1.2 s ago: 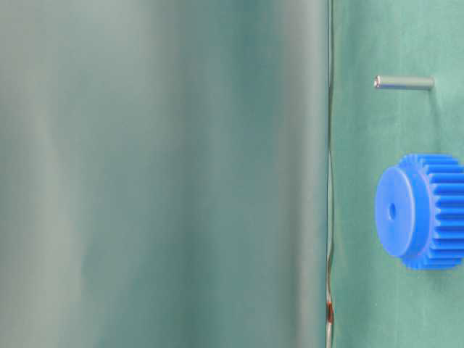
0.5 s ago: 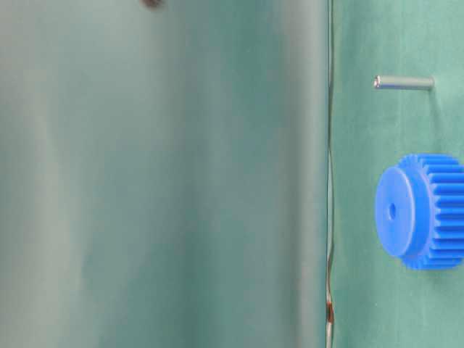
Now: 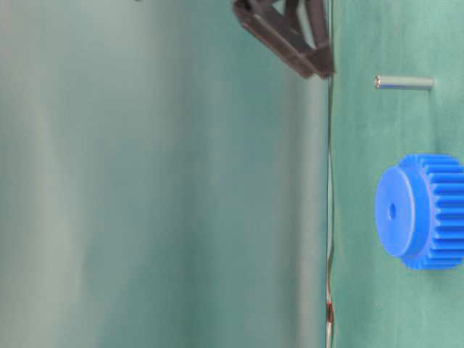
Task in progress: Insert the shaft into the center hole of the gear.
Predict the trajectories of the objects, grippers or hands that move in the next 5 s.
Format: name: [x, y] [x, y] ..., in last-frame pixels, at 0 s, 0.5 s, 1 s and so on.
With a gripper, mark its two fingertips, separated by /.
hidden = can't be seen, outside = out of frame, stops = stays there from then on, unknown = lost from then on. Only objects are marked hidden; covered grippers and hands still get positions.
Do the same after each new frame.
silver metal shaft: [404, 83] [404, 83] [404, 83] [362, 91] [321, 99] [318, 181] [341, 206] [365, 213] [367, 214] [358, 216] [335, 216]
black robot gripper: [328, 75]/[310, 75] [356, 82]/[343, 82] [383, 88]/[377, 88] [342, 96]/[337, 95] [301, 103]/[297, 102] [297, 186]/[294, 184] [321, 214]/[317, 211] [344, 222]/[340, 219] [346, 224]/[342, 220] [338, 225]/[334, 221] [314, 225]/[311, 221]

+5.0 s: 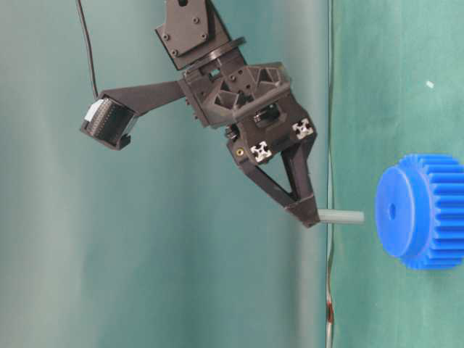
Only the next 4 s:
silver metal shaft: [335, 216] [364, 210] [391, 211] [409, 212] stops
black robot gripper: [314, 225]/[310, 221] [342, 219]/[338, 215] [371, 219]/[366, 216] [390, 220]/[384, 217] [379, 227]/[367, 219] [333, 225]/[315, 210] [234, 179]/[226, 170] [209, 118]/[204, 112] [184, 57]/[182, 55]

